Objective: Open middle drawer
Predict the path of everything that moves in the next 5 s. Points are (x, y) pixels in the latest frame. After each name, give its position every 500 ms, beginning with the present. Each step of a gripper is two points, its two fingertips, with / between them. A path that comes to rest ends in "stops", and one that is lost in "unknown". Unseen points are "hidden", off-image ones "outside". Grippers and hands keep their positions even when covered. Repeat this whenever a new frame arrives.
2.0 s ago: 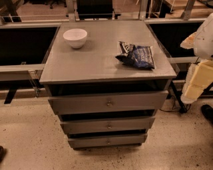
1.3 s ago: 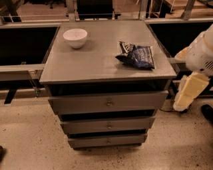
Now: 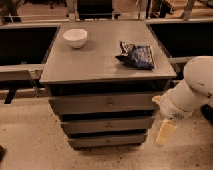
robot gripper: (153, 99)/(158, 145) (138, 111)/(145, 155) (128, 116)/(136, 159) (128, 116)/(136, 159) (127, 119)/(137, 162) (126, 122)/(138, 164) (125, 122)/(137, 162) (123, 125)/(134, 161) (121, 126)/(132, 160) (123, 123)/(132, 157) (128, 114)/(134, 147)

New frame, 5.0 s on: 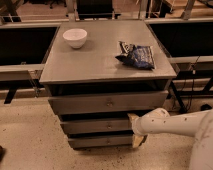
robot gripper: (128, 114)/(134, 147) (130, 112)/(133, 144) (131, 113)/(133, 143) (125, 114)/(131, 145) (119, 116)/(128, 146) (119, 116)/(127, 144) (119, 116)/(123, 137) (119, 116)/(122, 133) (119, 117)/(124, 138) (119, 117)/(127, 143) (119, 117)/(127, 144)

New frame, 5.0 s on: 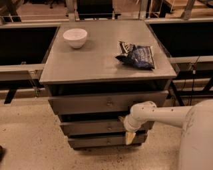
robot gripper: (119, 117)/(127, 144) (119, 119)/(123, 136) (119, 123)/(121, 130) (119, 124)/(123, 135) (119, 123)/(127, 142) (118, 117)/(128, 145) (118, 123)/(123, 142) (118, 124)/(122, 141) (117, 124)/(121, 140) (117, 125)/(121, 140) (117, 121)/(124, 145)

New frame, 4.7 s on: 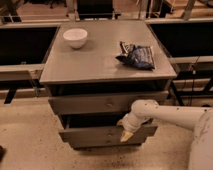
robot gripper: (117, 125)/(121, 141) (117, 119)/(125, 147) (117, 117)/(127, 149) (119, 120)/(126, 149) (120, 122)/(125, 146) (121, 125)/(123, 142) (121, 128)/(124, 144) (121, 128)/(126, 149) (121, 127)/(128, 152) stops

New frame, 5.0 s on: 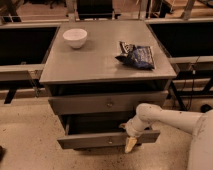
grey wooden drawer: (109, 130) (109, 133) (109, 135) (109, 136) (109, 136) (109, 136) (109, 136) (109, 136) (109, 136) (109, 138) (110, 139)
robot gripper: (119, 126)/(127, 152) (120, 132)/(126, 151) (121, 138)/(124, 151) (122, 142)/(126, 153) (122, 140)/(132, 159) (122, 135)/(136, 165) (121, 134)/(137, 168) (120, 139)/(135, 169) (118, 142)/(128, 169) (118, 145)/(124, 161) (118, 146)/(122, 158)

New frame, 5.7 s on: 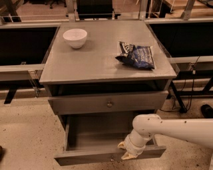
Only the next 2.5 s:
robot gripper: (118, 147)/(122, 159) (119, 148)/(123, 159) (118, 144)/(130, 165) (117, 139)/(138, 169) (118, 137)/(141, 169) (121, 131)/(149, 169)

